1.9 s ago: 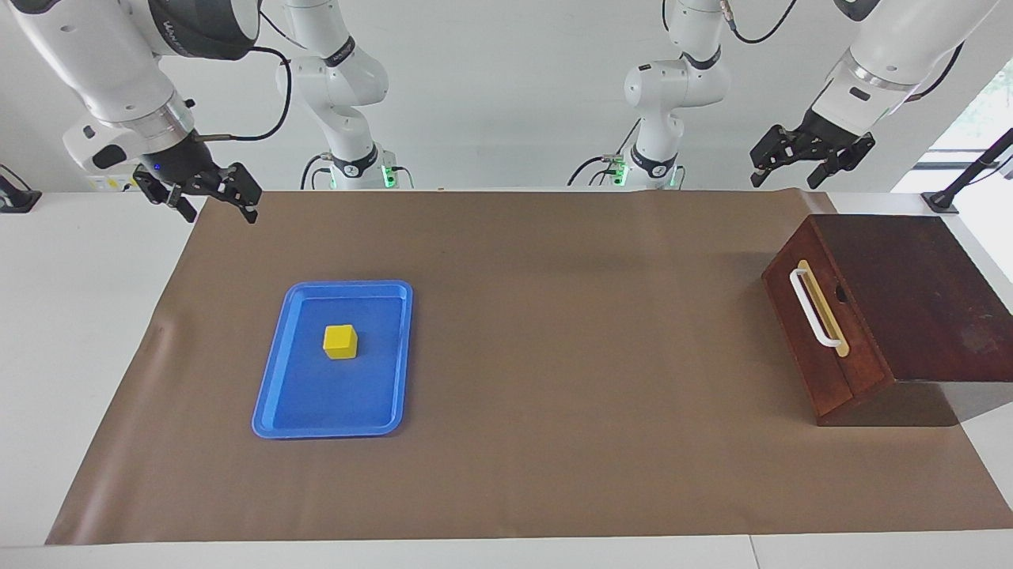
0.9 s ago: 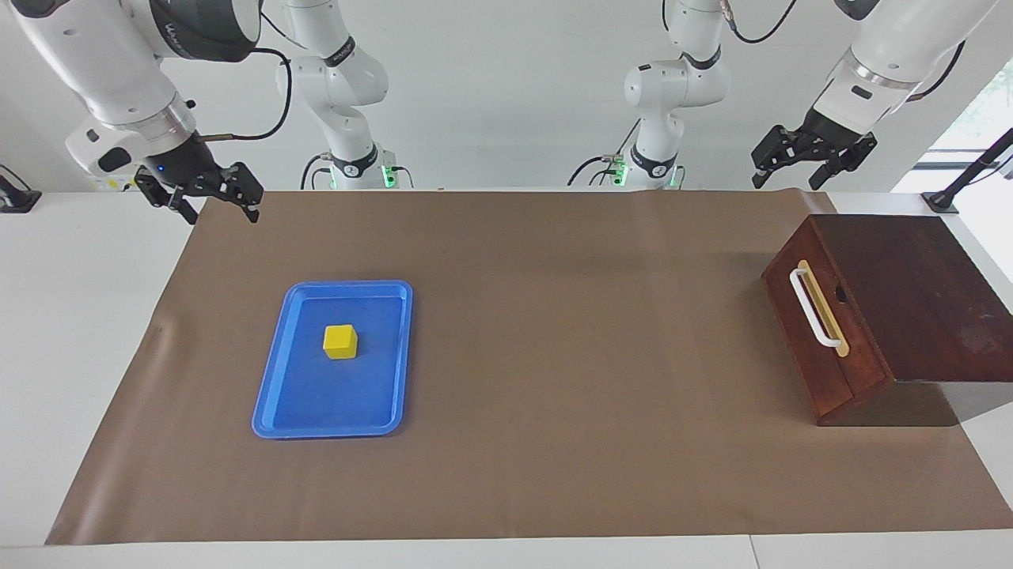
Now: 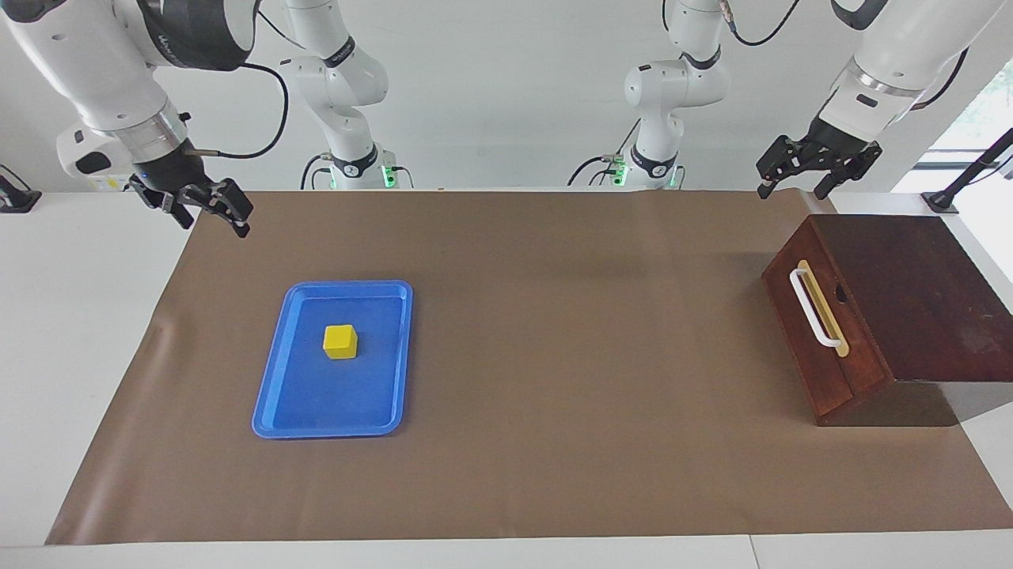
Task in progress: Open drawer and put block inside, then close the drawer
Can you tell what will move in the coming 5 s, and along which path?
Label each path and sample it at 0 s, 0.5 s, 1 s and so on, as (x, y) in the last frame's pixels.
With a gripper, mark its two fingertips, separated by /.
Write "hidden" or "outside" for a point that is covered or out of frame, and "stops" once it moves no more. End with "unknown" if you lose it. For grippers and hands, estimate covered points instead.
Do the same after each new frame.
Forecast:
wooden drawer with white handle: (877, 319) (877, 319) (877, 319) (877, 319) (877, 319) (877, 319) (876, 319) (869, 319) (854, 319) (829, 319) (818, 319)
robot's left gripper: (766, 194)/(819, 194) (767, 205)/(823, 201) (764, 238)/(821, 228) (754, 280)/(807, 265) (756, 296)/(806, 283) (756, 310)/(806, 299) (769, 316)/(820, 305) (764, 323)/(814, 314) (735, 326)/(785, 319) (704, 322)/(754, 315) (687, 321)/(736, 314)
robot's right gripper: (190, 225)/(242, 233) (209, 251)/(234, 282) (270, 284)/(264, 326) (299, 305)/(282, 348) (306, 306)/(294, 347) (315, 309)/(306, 349) (323, 312)/(316, 352) (326, 315)/(319, 353) (330, 324)/(322, 362) (339, 333)/(331, 370) (340, 334)/(333, 370)

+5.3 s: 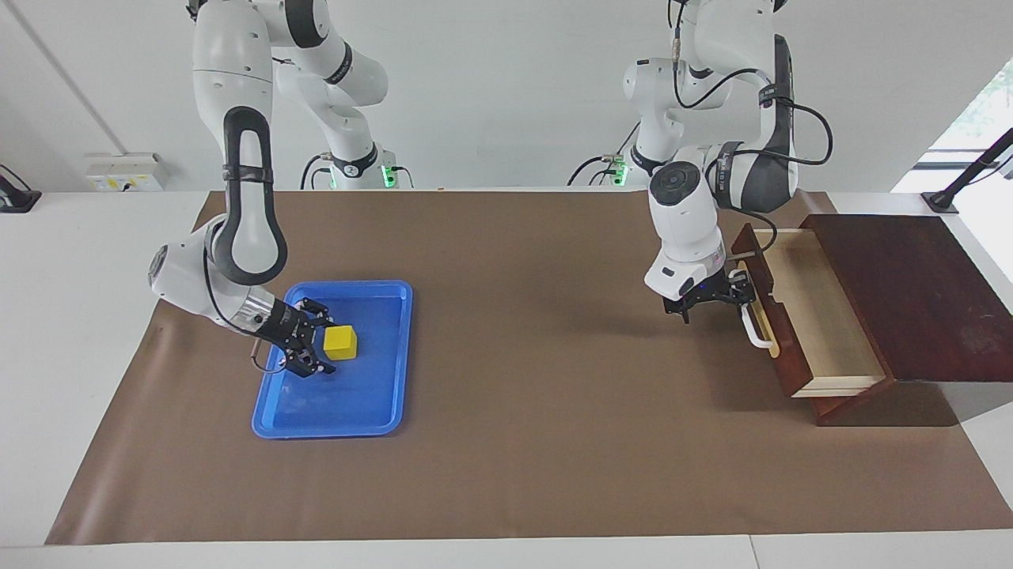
yellow block: (340, 341) (340, 343) (333, 345) (327, 345) (355, 345) (387, 344) (411, 343) (430, 337) (449, 335) (469, 338) (473, 340)
robot's left gripper: (690, 321)/(739, 314) (704, 327)/(755, 317) (703, 329)/(753, 320) (713, 332)/(763, 322) (703, 334)/(751, 325) (680, 334)/(728, 324) (675, 326)/(724, 314) (663, 309)/(701, 281) (624, 329)/(623, 286) (566, 334)/(555, 290) (519, 357)/(509, 315)
robot's right gripper: (340, 334)/(333, 370) (340, 342)/(336, 365) (335, 342)/(331, 364) (325, 342)/(320, 364) (357, 340)/(352, 365) (395, 339)/(391, 365) (411, 336)/(408, 361) (426, 332)/(426, 356) (445, 331)/(446, 355) (470, 332)/(472, 357) (467, 335)/(470, 360)

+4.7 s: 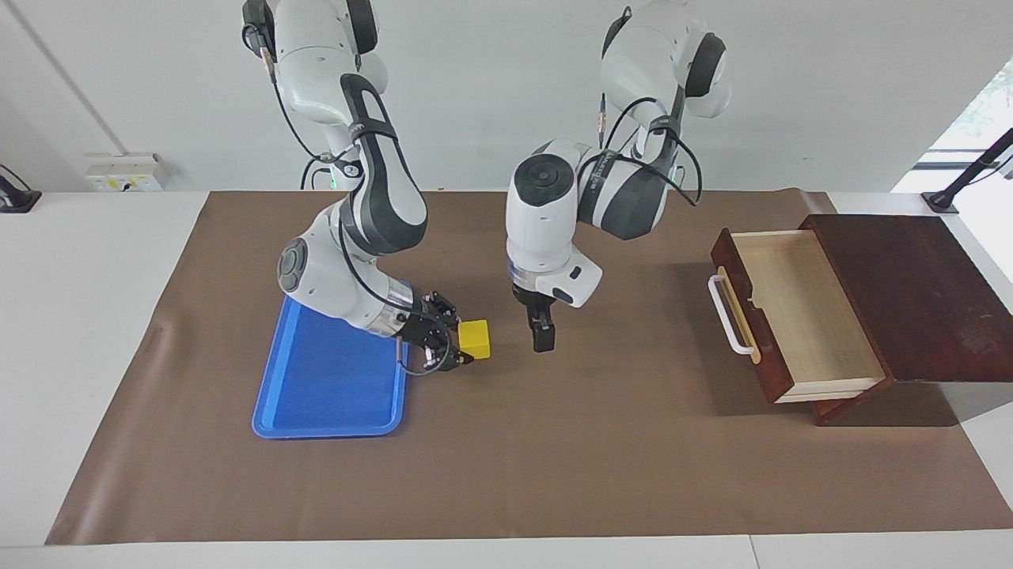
yellow block: (473, 340) (473, 340) (473, 340) (473, 340) (473, 340) (474, 340) (475, 339) (489, 333) (562, 304) (712, 283) (793, 283)
robot's left gripper: (541, 348)/(530, 305) (515, 357)/(505, 315) (496, 347)/(487, 306) (491, 354)/(480, 314) (484, 355)/(476, 316) (484, 354)/(478, 327) (485, 353)/(480, 329) (487, 350)/(482, 326) (576, 315)/(567, 289) (724, 302)/(714, 274) (828, 295)/(816, 268)
robot's right gripper: (468, 334)/(470, 360) (467, 335)/(470, 360) (467, 335)/(470, 360) (467, 335)/(470, 360) (467, 336)/(469, 361) (468, 335)/(470, 360) (468, 335)/(470, 360) (435, 335)/(433, 379) (350, 328)/(358, 367) (289, 284)/(320, 309) (245, 225)/(294, 236)

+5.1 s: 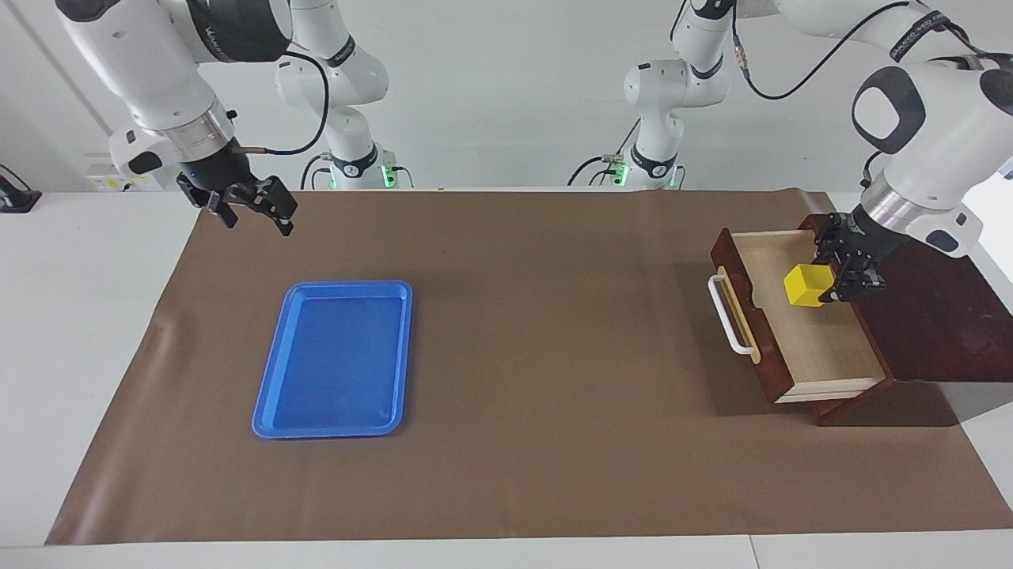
yellow block: (809, 284) (797, 287) (781, 293) (777, 294) (777, 294) (777, 294) (777, 294) (777, 294) (777, 294) (792, 293) hidden
wooden drawer with white handle: (801, 319) (801, 319) (801, 319) (801, 319) (801, 319) (801, 319) (801, 319) (801, 319) (801, 319) (813, 319) (851, 319)
robot's left gripper: (826, 300)/(815, 274) (812, 304)/(802, 280) (797, 308)/(786, 284) (791, 307)/(781, 284) (810, 309)/(790, 271) (752, 290)/(734, 249) (713, 302)/(692, 261) (733, 313)/(712, 273) (742, 320)/(727, 280) (759, 320)/(743, 279) (807, 319)/(788, 279)
robot's right gripper: (234, 224)/(286, 231) (223, 228)/(276, 233) (211, 232)/(267, 234) stops

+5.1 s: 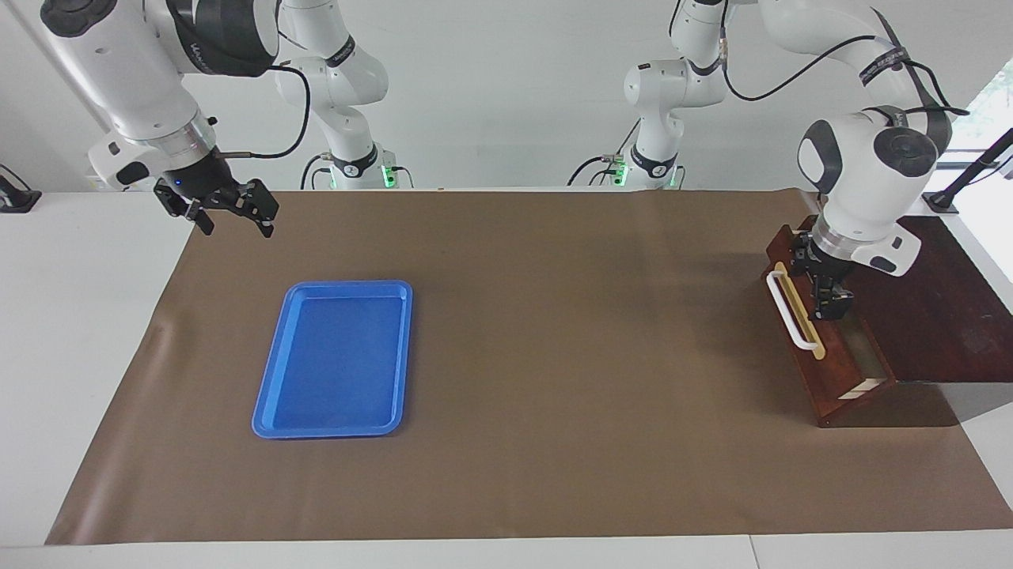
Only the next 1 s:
robot's left gripper: (817, 318)/(797, 278) (841, 316)/(820, 276) (829, 283)/(829, 243)

